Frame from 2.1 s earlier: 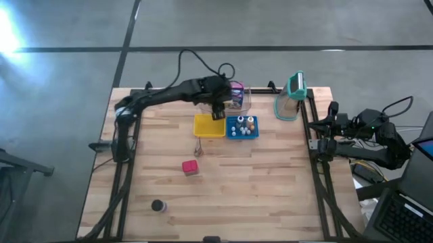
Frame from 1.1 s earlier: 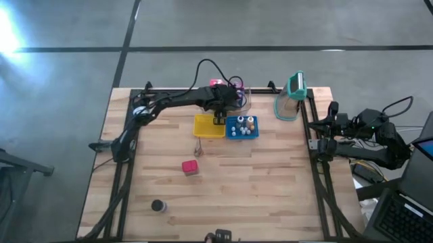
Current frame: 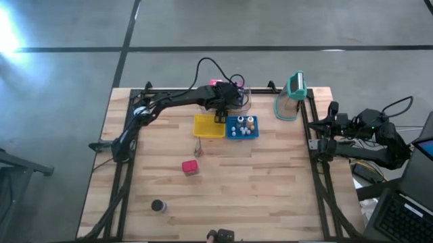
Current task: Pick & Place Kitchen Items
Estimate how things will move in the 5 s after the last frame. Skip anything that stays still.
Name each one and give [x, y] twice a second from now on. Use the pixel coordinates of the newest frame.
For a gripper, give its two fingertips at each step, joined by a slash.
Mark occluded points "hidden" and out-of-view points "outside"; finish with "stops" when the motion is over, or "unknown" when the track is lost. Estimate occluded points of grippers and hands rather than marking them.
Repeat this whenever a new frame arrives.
robot's left gripper: [225, 98]/[224, 108] [225, 98]/[224, 108] [226, 96]/[225, 108] [228, 92]/[227, 106] [218, 88]/[219, 103] [198, 96]/[203, 112] [183, 116]/[188, 130] [196, 127]/[191, 141] [203, 137]/[193, 148] [205, 141]/[194, 151] [203, 140]/[195, 147]

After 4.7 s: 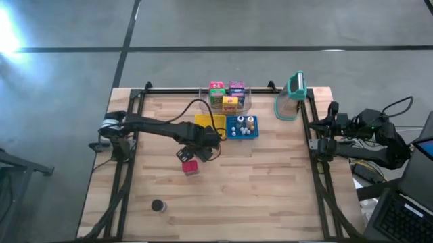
robot's left gripper: [204, 142]/[194, 151] [202, 142]/[196, 147] [199, 146]/[198, 147] [198, 150]/[198, 150] [210, 138]/[210, 138] [209, 119]/[209, 119] [212, 120]/[212, 120] [215, 120]/[214, 121] [216, 116]/[214, 121] [201, 108]/[201, 115] [192, 125]/[193, 133]

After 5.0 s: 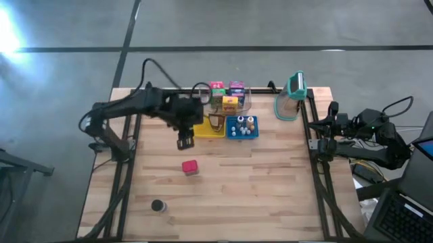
container with pink lid: [190, 167] [190, 167] [190, 167] [190, 167] [190, 167] [190, 167] [190, 167] [191, 167] [194, 166] [201, 156] [208, 130]
robot's left gripper: [192, 125]/[193, 133] [190, 146]/[191, 155] [182, 149]/[185, 162] [187, 156]/[189, 168] [190, 157]/[192, 169] [190, 160]/[192, 171] [190, 161]/[192, 172] [191, 162]/[192, 171] [193, 162]/[194, 172] [201, 154]/[202, 163] [209, 123]/[209, 133]

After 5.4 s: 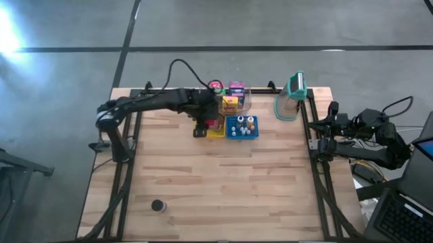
robot's left gripper: [209, 116]/[208, 125] [212, 122]/[211, 131] [214, 126]/[213, 134] [214, 124]/[213, 134] [215, 119]/[214, 130] [215, 127]/[214, 132] [217, 129]/[217, 129] [215, 130]/[215, 130] [218, 128]/[218, 128] [202, 127]/[202, 127] [181, 148]/[181, 149]

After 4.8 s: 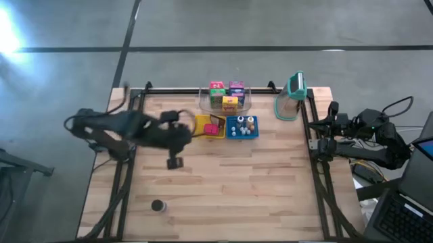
robot's left gripper: [190, 139]/[190, 140] [165, 156]/[166, 162] [149, 173]/[148, 186] [150, 188]/[146, 201] [153, 189]/[149, 202] [154, 193]/[150, 205] [157, 198]/[152, 211] [161, 199]/[156, 212] [166, 195]/[160, 211] [166, 196]/[161, 211] [167, 198]/[162, 210]

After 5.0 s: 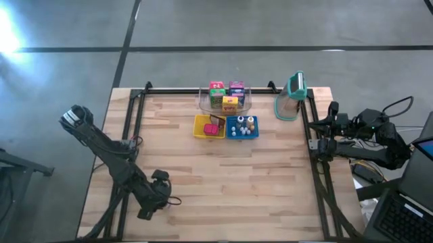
spice jar with black lid: [161, 203] [172, 188] [184, 163] [196, 129] [200, 115] [201, 118] [202, 122] stops
robot's left gripper: [167, 198]/[162, 210] [169, 193]/[164, 204] [188, 160]/[186, 171] [196, 120]/[198, 130] [198, 105]/[202, 114] [200, 111]/[203, 119] [201, 115]/[204, 123] [202, 116]/[205, 124] [202, 114]/[205, 126] [202, 106]/[204, 118] [202, 116]/[204, 124]

